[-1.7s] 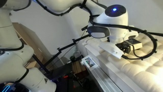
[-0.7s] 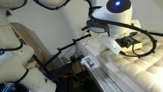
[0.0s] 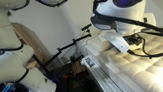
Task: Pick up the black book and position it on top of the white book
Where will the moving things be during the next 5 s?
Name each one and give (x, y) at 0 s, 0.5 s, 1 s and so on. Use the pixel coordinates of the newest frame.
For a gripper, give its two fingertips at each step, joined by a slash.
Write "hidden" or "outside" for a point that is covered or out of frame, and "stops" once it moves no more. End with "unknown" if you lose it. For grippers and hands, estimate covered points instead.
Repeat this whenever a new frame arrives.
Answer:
gripper: (133, 43)/(121, 36) (137, 49)/(126, 41) (137, 53)/(127, 44) (137, 52)/(127, 43) (134, 49)/(124, 42) (134, 50)/(124, 42) (135, 52)/(125, 44) (132, 52)/(123, 44) (124, 53)/(116, 46) (123, 54)/(114, 46) (123, 51)/(113, 43)

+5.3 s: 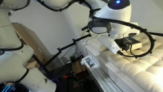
gripper: (123, 50)/(113, 43) (124, 46)/(114, 40) (130, 49)/(120, 41) (131, 51)/(121, 44) (130, 53)/(121, 45) (128, 54)/(119, 46) (126, 53)/(118, 46) (126, 53)/(119, 46) (127, 52)/(123, 48) (128, 50)/(126, 48) (129, 46)/(128, 46)

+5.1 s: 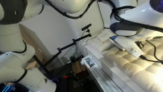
gripper: (129, 46)/(128, 45) (125, 47)/(125, 47) (121, 46)/(120, 45) (121, 48)/(114, 42) (130, 52)/(120, 43) (130, 52)/(120, 44) (129, 51)/(120, 43) (127, 53)/(119, 44) (126, 52)/(119, 44) (123, 52)/(116, 43) (124, 51)/(117, 42)

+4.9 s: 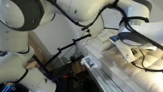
thick black book: (125, 44) (125, 44) (125, 44) (126, 43) (126, 42) (127, 42) (128, 42) (128, 42) stops
gripper: (124, 52)/(117, 43) (125, 51)/(118, 41) (127, 50)/(121, 41) (128, 47)/(125, 41) (129, 44)/(125, 39) (129, 37)/(124, 33) (128, 33)/(121, 29) (130, 40)/(118, 33) (136, 47)/(124, 39) (142, 53)/(130, 45) (143, 51)/(131, 44)

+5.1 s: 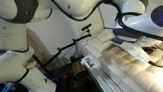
thick black book: (128, 43) (128, 43) (128, 43) (128, 43) (128, 43) (128, 43) (127, 42) (126, 41) (123, 39) (120, 39) (117, 39)
gripper: (143, 51)/(130, 43) (136, 48)/(125, 42) (136, 49)/(125, 43) (137, 51)/(127, 43) (134, 50)/(126, 42) (132, 50)/(124, 42) (130, 48)/(123, 43) (128, 45)/(123, 42) (128, 43)/(122, 40) (125, 42)/(119, 39) (122, 41)/(115, 39)

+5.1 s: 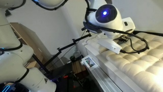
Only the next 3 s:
thick black book: (117, 39) (116, 39) (115, 39) (108, 42) (99, 51) (95, 73) (92, 89)
gripper: (121, 41)/(115, 39) (121, 43)/(115, 40) (115, 40)/(109, 38) (99, 44)/(94, 43) (88, 49)/(84, 49) (85, 42)/(81, 43) (87, 41)/(83, 41)

